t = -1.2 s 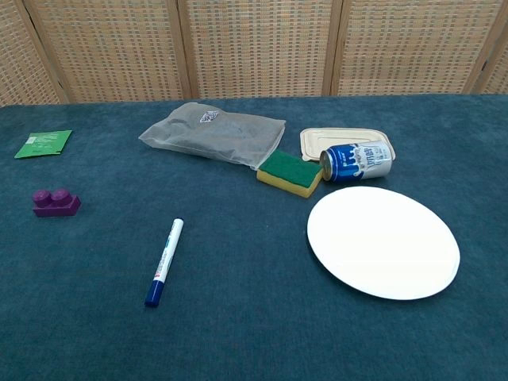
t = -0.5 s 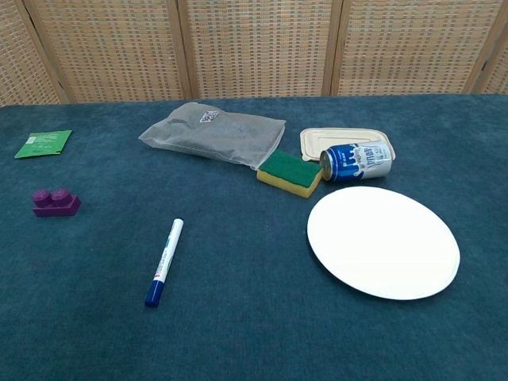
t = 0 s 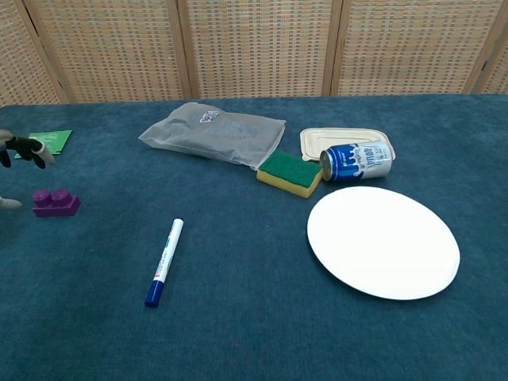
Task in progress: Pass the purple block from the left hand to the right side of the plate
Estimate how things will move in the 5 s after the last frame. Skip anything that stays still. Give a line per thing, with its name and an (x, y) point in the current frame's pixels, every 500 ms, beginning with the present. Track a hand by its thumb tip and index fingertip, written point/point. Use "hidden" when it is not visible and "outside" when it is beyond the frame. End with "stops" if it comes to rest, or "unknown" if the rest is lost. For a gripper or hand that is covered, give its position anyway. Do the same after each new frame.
purple toy block: (56, 203) (56, 203) (56, 194) (132, 167) (225, 192) (234, 225) stops
left robot hand: (20, 205)/(53, 163) (44, 219)/(68, 189) (52, 204)/(64, 182) (128, 179)/(140, 154) (218, 202)/(236, 177) (216, 227)/(251, 185) (198, 208)/(248, 130) outside outside outside outside
right robot hand: outside outside outside outside outside outside outside outside (409, 209)/(331, 133) (285, 233)/(216, 182) (253, 246)/(186, 194)

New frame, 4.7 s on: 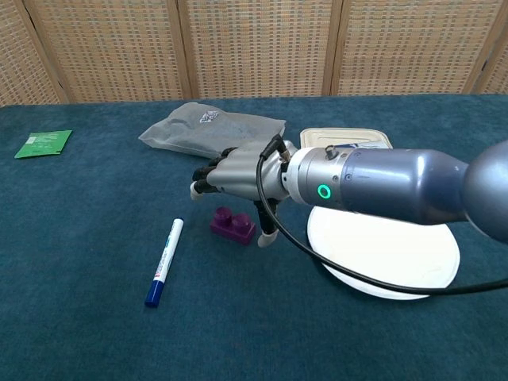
purple toy block: (233, 225) (233, 226) (238, 229) (238, 229) (257, 197) (364, 150) (473, 179) (495, 207) (489, 217) (481, 222) (479, 223)
right robot hand: (260, 244)/(195, 198) (251, 247)/(188, 197) (254, 250)/(212, 215) (253, 249)/(219, 220) (274, 219)/(238, 188) (382, 172)/(342, 141) (489, 199)/(450, 167) (506, 228)/(473, 194) (506, 239)/(467, 203) (506, 232)/(450, 172) outside

